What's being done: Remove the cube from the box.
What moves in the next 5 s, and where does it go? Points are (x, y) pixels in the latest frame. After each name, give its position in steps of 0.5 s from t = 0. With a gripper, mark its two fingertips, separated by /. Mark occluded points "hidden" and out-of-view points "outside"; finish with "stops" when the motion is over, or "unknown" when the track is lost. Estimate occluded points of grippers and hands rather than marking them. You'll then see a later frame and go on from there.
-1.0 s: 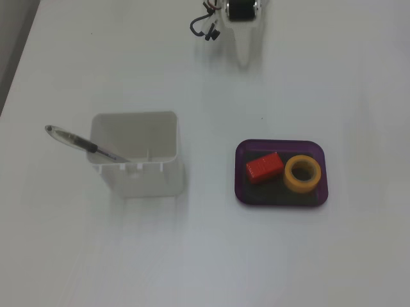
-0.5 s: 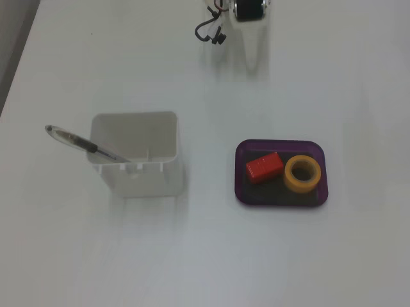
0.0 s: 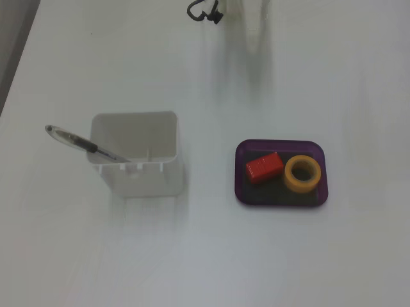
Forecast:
red block: (265, 168) (265, 168) (265, 168) (265, 168) (259, 161) (253, 134) (247, 107) (242, 86) (244, 85) (244, 88) (244, 90)
gripper: (252, 62)/(252, 62) (259, 111)/(265, 132) (260, 154)/(271, 177) (258, 159)/(267, 178) (261, 164)/(264, 169) (273, 130)/(275, 135) (253, 88)/(252, 93) (248, 90)/(247, 94) (248, 90)/(247, 94) (248, 86)/(244, 101) (249, 36)/(248, 44)

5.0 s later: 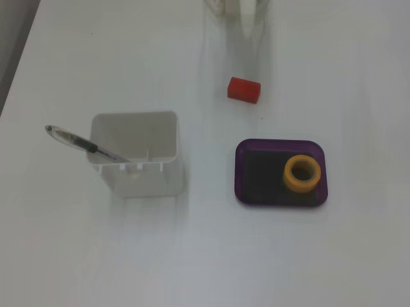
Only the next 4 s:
gripper: (249, 36)/(248, 44) (246, 63)/(245, 68) (244, 67)/(244, 71) (244, 67)/(244, 67) stops

